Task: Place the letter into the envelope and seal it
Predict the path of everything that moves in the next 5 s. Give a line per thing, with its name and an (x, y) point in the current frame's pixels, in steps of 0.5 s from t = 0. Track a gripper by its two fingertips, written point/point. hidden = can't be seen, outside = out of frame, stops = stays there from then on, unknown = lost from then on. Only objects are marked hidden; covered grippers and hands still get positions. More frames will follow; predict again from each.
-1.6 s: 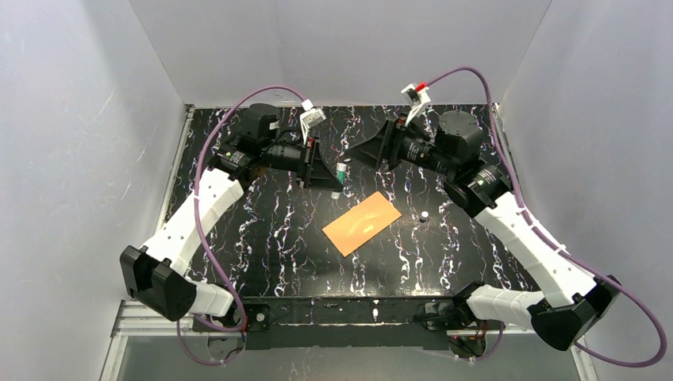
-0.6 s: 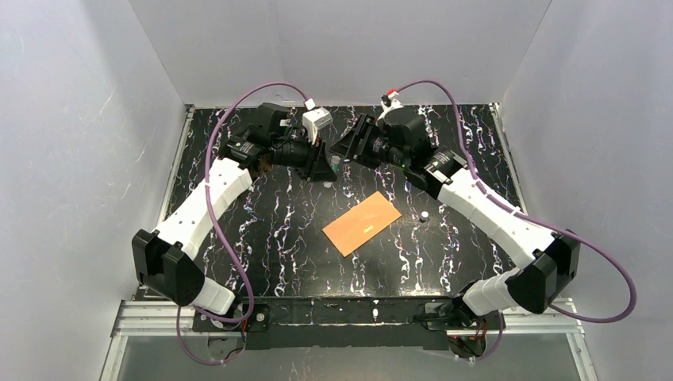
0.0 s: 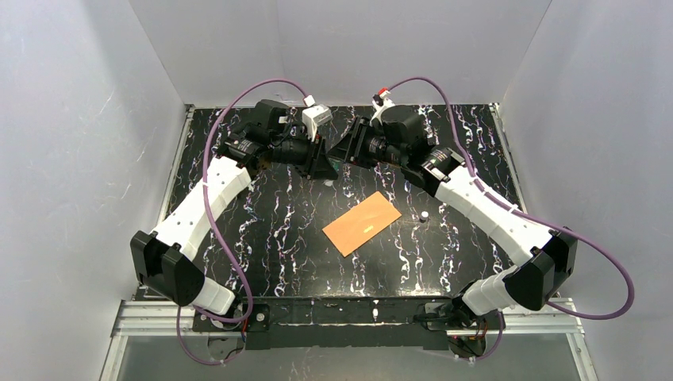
green and white glue stick: (333, 168) (337, 174) (341, 177) (341, 166) (337, 166) (337, 167) (338, 170) (342, 161) (341, 157) (324, 142) (323, 136)
robot's left gripper: (335, 173)/(338, 175) (337, 174)/(340, 176) (344, 185)/(343, 187) (345, 169)/(346, 171) (341, 170)/(343, 172) (342, 176)/(343, 178) (342, 176)/(341, 179) (345, 161)/(346, 163) (345, 159)/(347, 158) (328, 143)/(331, 140) (328, 139)/(330, 136)
robot's right gripper: (328, 152)/(337, 155) (330, 156)/(335, 157) (338, 168)/(338, 164) (338, 141)/(350, 143) (336, 150)/(339, 151) (334, 156)/(335, 155) (330, 154)/(331, 148) (331, 143)/(334, 143) (330, 140)/(344, 141) (330, 151)/(348, 148) (321, 153)/(335, 150)

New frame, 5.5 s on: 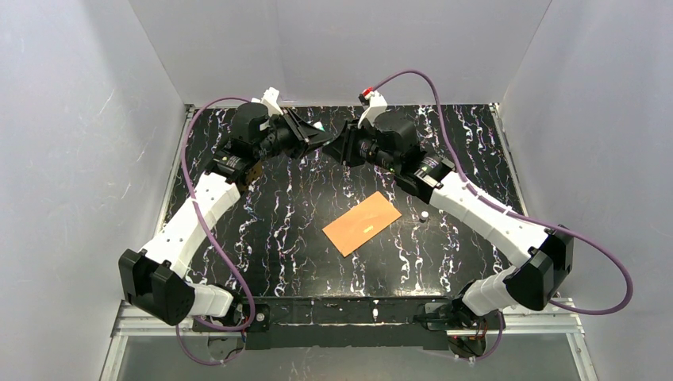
green and white glue stick: (323, 136) (325, 146) (327, 160) (326, 162) (316, 165) (308, 168) (314, 168) (316, 167) (324, 160) (332, 153) (338, 147)
small white cap: (424, 216) (424, 216) (424, 216) (424, 216) (424, 216) (424, 216) (424, 216) (419, 212) (393, 188) (367, 165) (349, 147)
robot's left gripper: (329, 139)/(331, 136) (327, 147)/(335, 136) (330, 154)/(336, 147) (331, 157)/(333, 155) (311, 160)/(315, 158) (308, 164)/(311, 161) (313, 164)/(316, 161) (313, 164)/(316, 161) (332, 166)/(333, 161) (339, 153)/(339, 147) (340, 147)/(340, 141)
robot's right gripper: (325, 147)/(330, 147) (325, 155)/(329, 152) (331, 169)/(334, 165) (333, 171)/(336, 167) (360, 170)/(388, 163) (418, 203)/(437, 210) (421, 214)/(433, 218) (425, 213)/(429, 214) (399, 173)/(400, 173) (364, 139)/(365, 140) (356, 148)/(357, 149)

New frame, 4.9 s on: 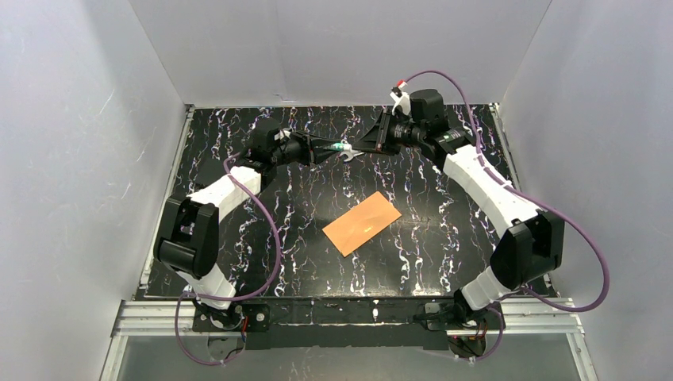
green and white glue stick: (338, 146) (338, 147) (338, 146) (336, 142) (334, 137) (332, 132) (332, 131) (330, 135) (329, 143) (328, 151) (331, 167)
small white cap: (349, 147) (349, 147) (348, 146) (346, 142) (344, 138) (343, 133) (342, 131) (339, 137) (338, 146) (336, 156) (337, 174)
robot's left gripper: (340, 147)/(340, 142) (340, 147)/(340, 142) (340, 147)/(340, 142) (340, 147)/(339, 141) (337, 142)/(336, 136) (336, 132)/(336, 127) (338, 127)/(338, 122) (333, 137)/(333, 132) (328, 141)/(328, 136) (327, 142)/(326, 137) (342, 165)/(342, 160)
robot's right gripper: (356, 147)/(357, 148) (356, 148)/(357, 149) (354, 144)/(356, 145) (352, 146)/(353, 147) (348, 140)/(350, 141) (343, 132)/(344, 133) (342, 128)/(343, 129) (335, 140)/(336, 140) (328, 145)/(329, 146) (325, 146)/(326, 147) (329, 154)/(344, 161)

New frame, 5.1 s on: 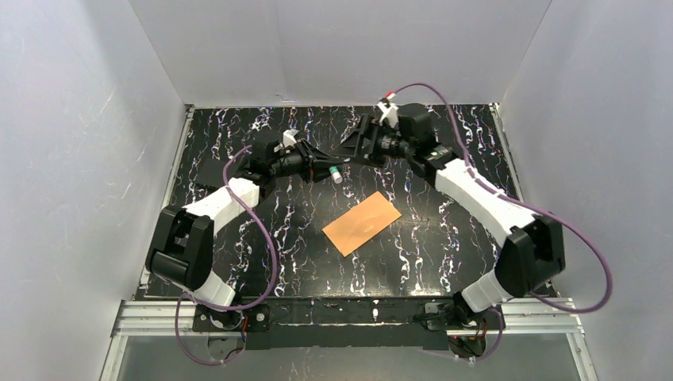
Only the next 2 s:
green and white glue stick: (333, 172) (304, 194) (285, 221) (289, 222) (293, 223)
small white cap: (338, 179) (304, 203) (285, 228) (289, 230) (293, 232)
robot's left gripper: (342, 167)/(343, 162) (308, 190)/(313, 189) (285, 218)/(290, 218) (284, 222)/(295, 220) (280, 215)/(309, 210)
robot's right gripper: (334, 151)/(350, 158) (371, 175)/(392, 183) (368, 186)/(388, 194) (363, 185)/(381, 194) (372, 190)/(392, 199)

